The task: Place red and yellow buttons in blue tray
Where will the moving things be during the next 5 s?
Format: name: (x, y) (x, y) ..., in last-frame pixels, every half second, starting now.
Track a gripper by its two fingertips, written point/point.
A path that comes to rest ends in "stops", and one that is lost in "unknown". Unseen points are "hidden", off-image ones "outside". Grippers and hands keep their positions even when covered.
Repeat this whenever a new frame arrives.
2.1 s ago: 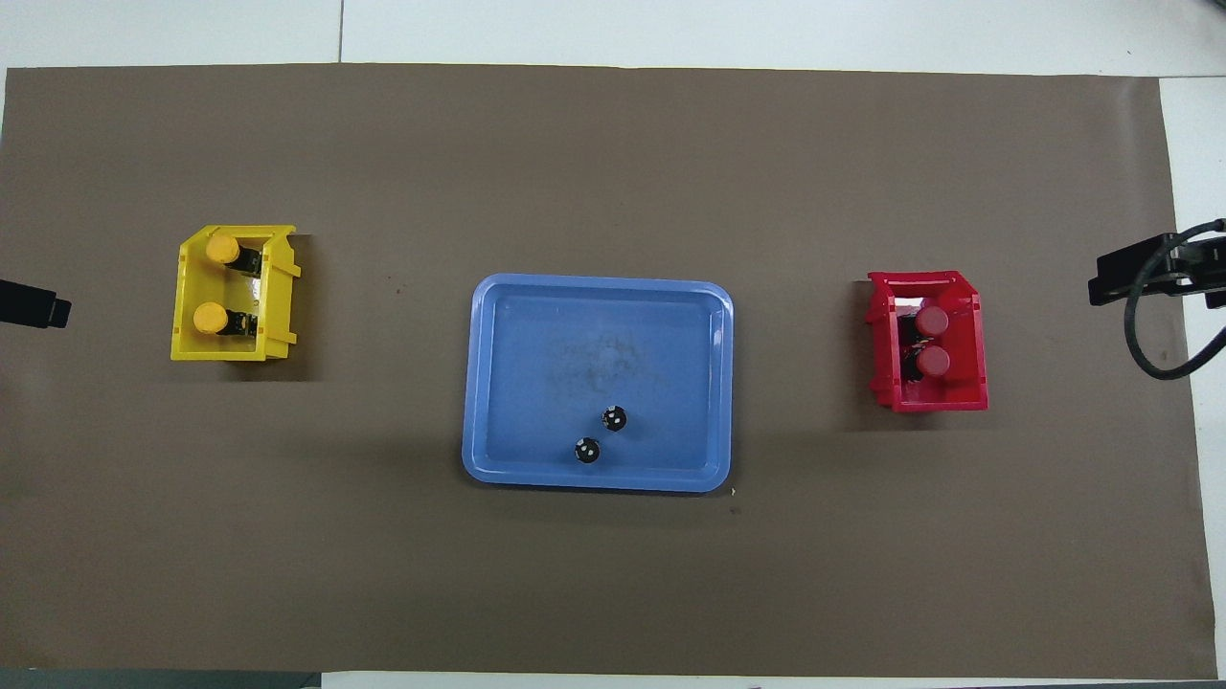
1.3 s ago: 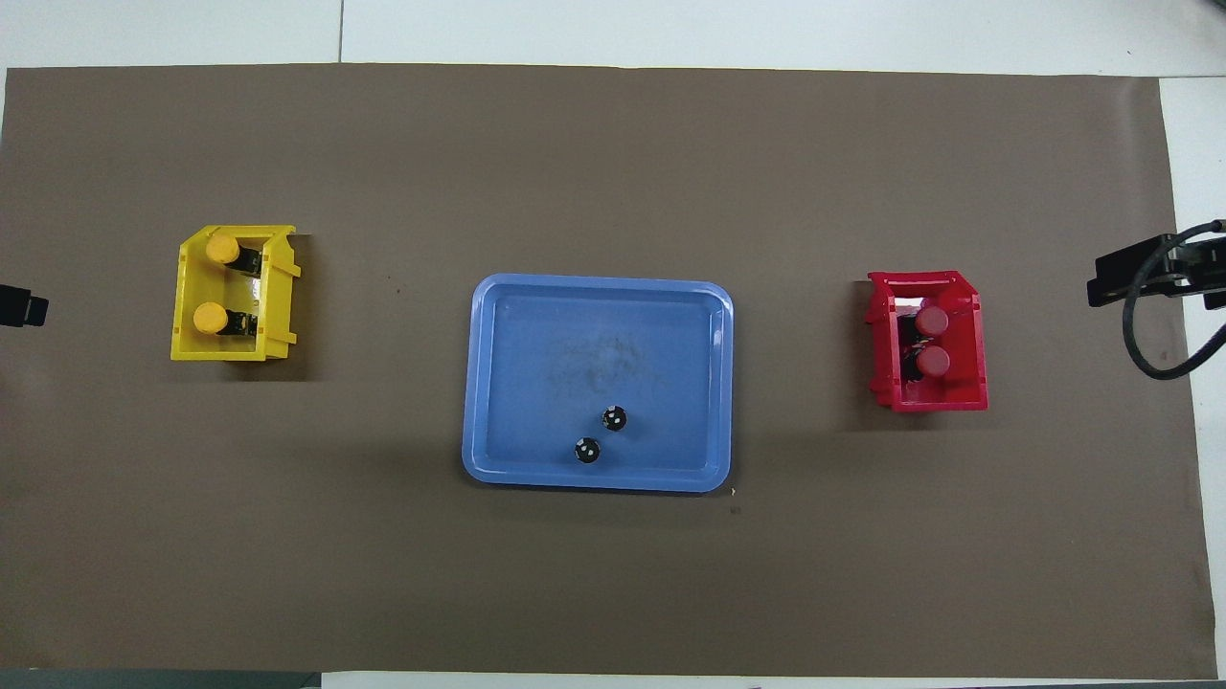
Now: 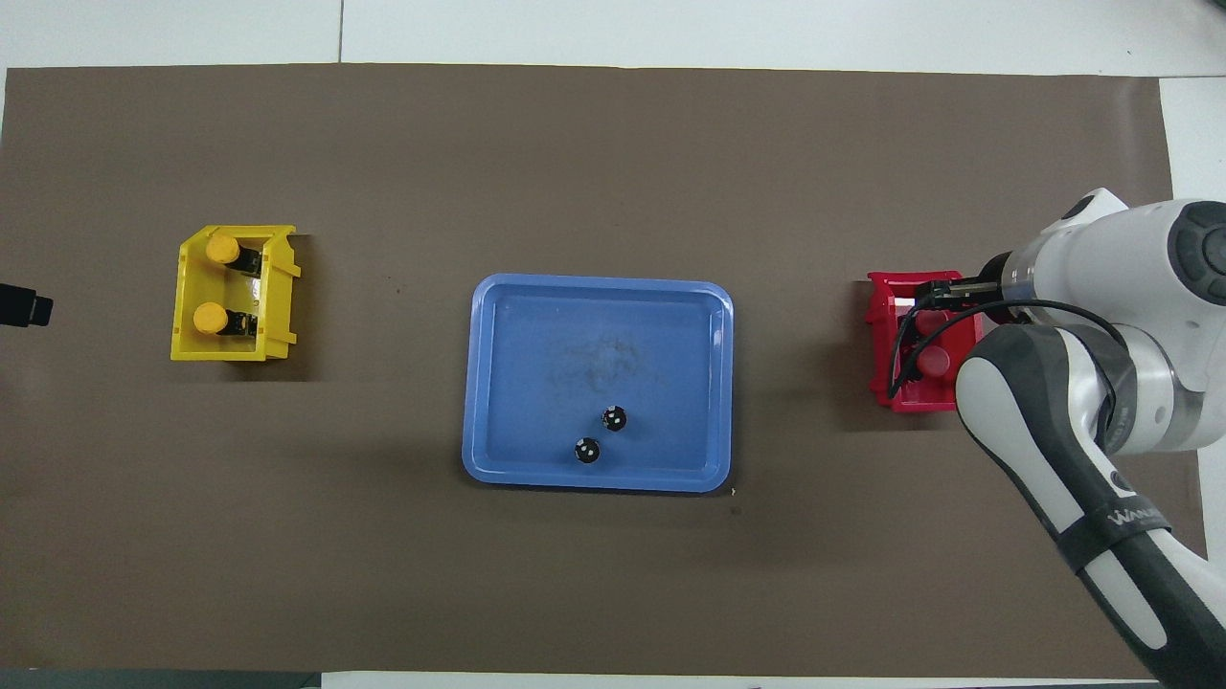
red button: (925, 322) (925, 322) (925, 322) (925, 322) hidden hidden hidden hidden (615, 335) stops
yellow button: (232, 255) (232, 255) (232, 255) (232, 255) (232, 255) (232, 255) (232, 255) (232, 255) (232, 256) (263, 263) (413, 303)
robot's left gripper: (34, 310)/outside (39, 310)/outside (99, 308)/outside (144, 288)/(50, 271) (199, 252)/(118, 238) (224, 237)/(155, 235) (240, 234)/(183, 238) (245, 240)/(193, 245) (235, 240)/(205, 243) (192, 237)/(158, 239) (463, 286)/(429, 292)
robot's right gripper: (979, 298)/(924, 300) (969, 305)/(920, 306) (953, 311)/(908, 312) (949, 321)/(906, 321) (944, 318)/(916, 318) (969, 247)/(936, 249) (673, 295)/(644, 292) (635, 326)/(608, 323) (649, 327)/(592, 319) (844, 229)/(762, 217) (983, 311)/(906, 310)

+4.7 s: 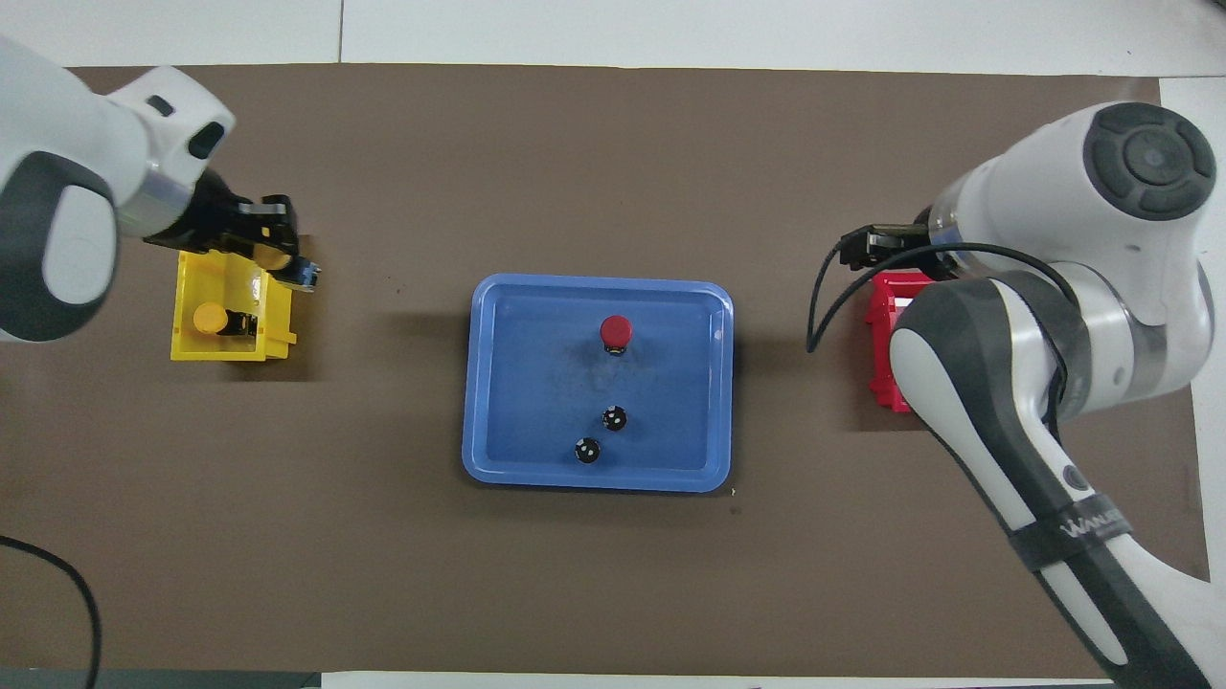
red button: hidden (927, 362) (927, 362) (928, 361) hidden hidden hidden hidden (695, 337) stops
yellow button: (285, 266) (511, 331) (540, 336) (560, 339) stops
robot's left gripper: (287, 243)/(253, 247) (520, 312)/(488, 316) (570, 321)/(540, 326) (577, 321)/(531, 329) (549, 289)/(493, 300) (342, 253)/(259, 256) (205, 274)/(138, 278) (221, 312)/(167, 316) (232, 312)/(182, 314) stops
robot's right gripper: (938, 265)/(856, 259) (986, 330)/(915, 330) (972, 356)/(914, 356) (955, 362)/(914, 362) (963, 338)/(930, 339) (824, 288)/(788, 288) (708, 327)/(676, 325) (728, 335)/(674, 331) (882, 255)/(798, 237) (1151, 274)/(1043, 263) outside/(1115, 303)

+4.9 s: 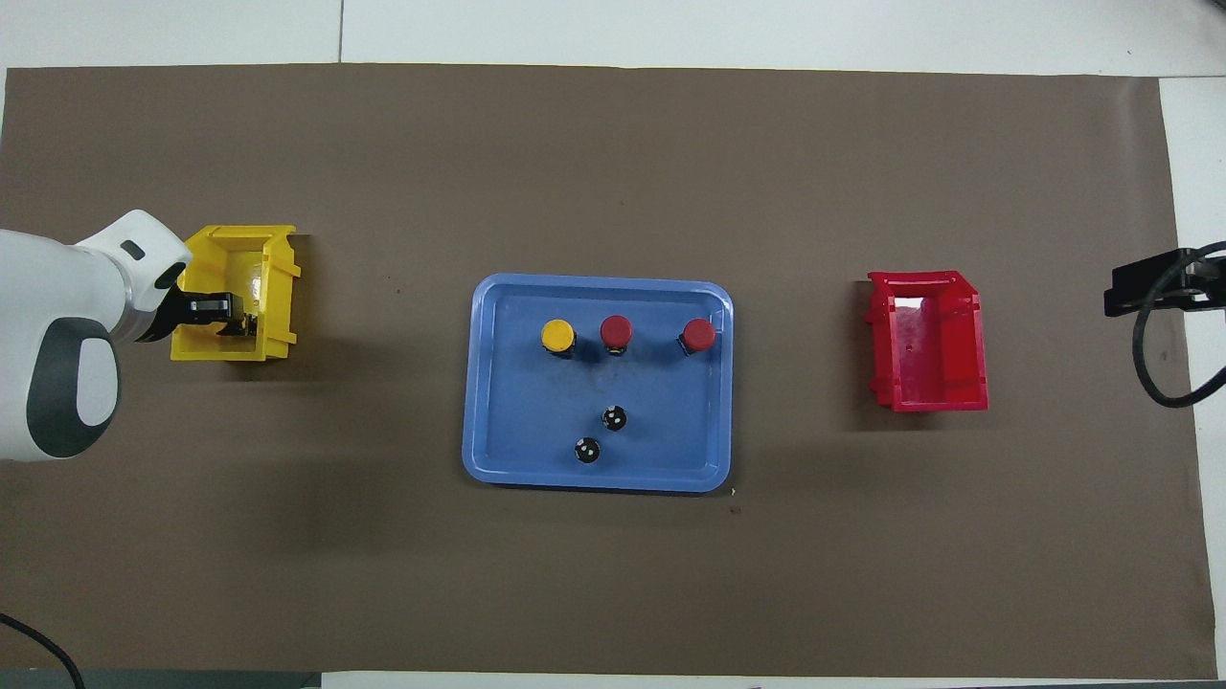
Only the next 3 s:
yellow button: (222, 320) (225, 319) (332, 311) (477, 340) (497, 343) stops
robot's left gripper: (232, 310)/(185, 313) (218, 308)/(185, 310) (363, 297)/(324, 299) (484, 326)/(452, 331) (510, 331)/(479, 335) (512, 333)/(481, 338) (493, 325)/(416, 332)

